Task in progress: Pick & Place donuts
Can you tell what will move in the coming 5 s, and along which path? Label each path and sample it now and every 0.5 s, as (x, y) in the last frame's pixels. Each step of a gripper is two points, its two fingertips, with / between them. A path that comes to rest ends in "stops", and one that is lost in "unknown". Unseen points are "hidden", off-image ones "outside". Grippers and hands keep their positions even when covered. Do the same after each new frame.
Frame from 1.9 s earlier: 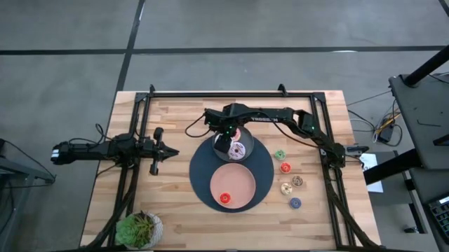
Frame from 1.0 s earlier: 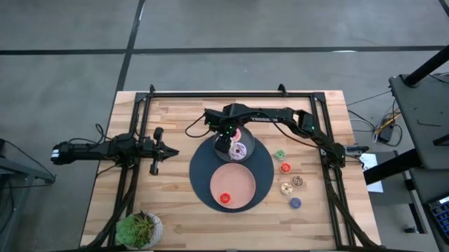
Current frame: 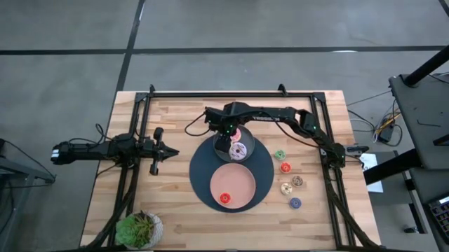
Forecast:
right gripper: (215, 139)/(225, 141) (217, 136)/(227, 139) (229, 140)/(239, 141) (257, 146)/(267, 148) (278, 150)/(288, 153) (290, 154)/(301, 154) (284, 154)/(296, 154) (280, 154)/(292, 153) (277, 154)/(290, 153) stops

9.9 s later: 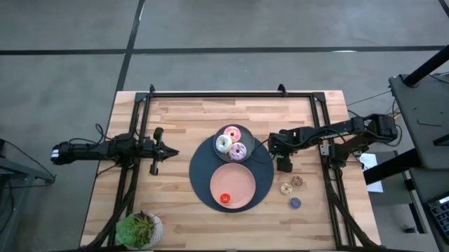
small green donut: (280, 155) (280, 155) (279, 154) (274, 155) (264, 158) hidden hidden hidden hidden hidden hidden
right gripper: (275, 156)/(285, 155) (275, 156)/(285, 155) (274, 155)/(284, 154) (269, 156)/(279, 155) (260, 159)/(269, 156) (248, 166)/(257, 162) (234, 173)/(243, 170) (221, 183)/(231, 179) (217, 189)/(226, 185) (215, 191)/(224, 187) (214, 191)/(223, 187)

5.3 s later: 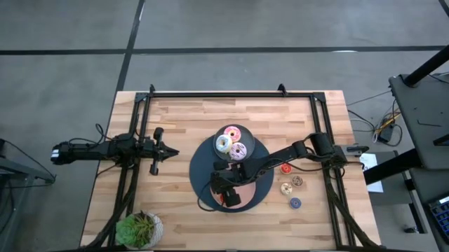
right gripper: (213, 190)/(222, 186) (213, 191)/(222, 187) (213, 191)/(222, 187) (213, 193)/(225, 187) (213, 191)/(226, 185) (218, 183)/(230, 177) (227, 174)/(240, 169) (249, 166)/(263, 164) (268, 164)/(282, 163) (281, 166)/(295, 163) (285, 167)/(297, 163)

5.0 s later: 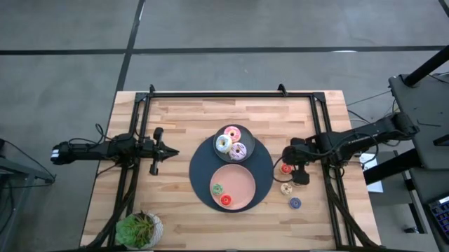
right gripper: (285, 167)/(297, 163) (283, 169)/(295, 165) (281, 169)/(295, 166) (281, 165)/(295, 167) (281, 163)/(293, 169) (280, 164)/(292, 170) (280, 165)/(292, 171) (281, 166)/(290, 170) (281, 166)/(290, 170) (280, 165)/(288, 169) (275, 164)/(284, 168)

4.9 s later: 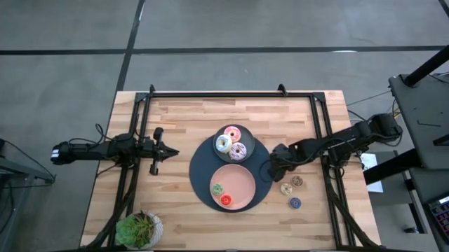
right gripper: (278, 164)/(286, 168) (266, 165)/(275, 169) (246, 170)/(255, 173) (234, 173)/(243, 175) (222, 175)/(231, 177) (216, 177)/(226, 178) (215, 177)/(225, 178) (215, 177)/(226, 178) (214, 177)/(226, 178) stops

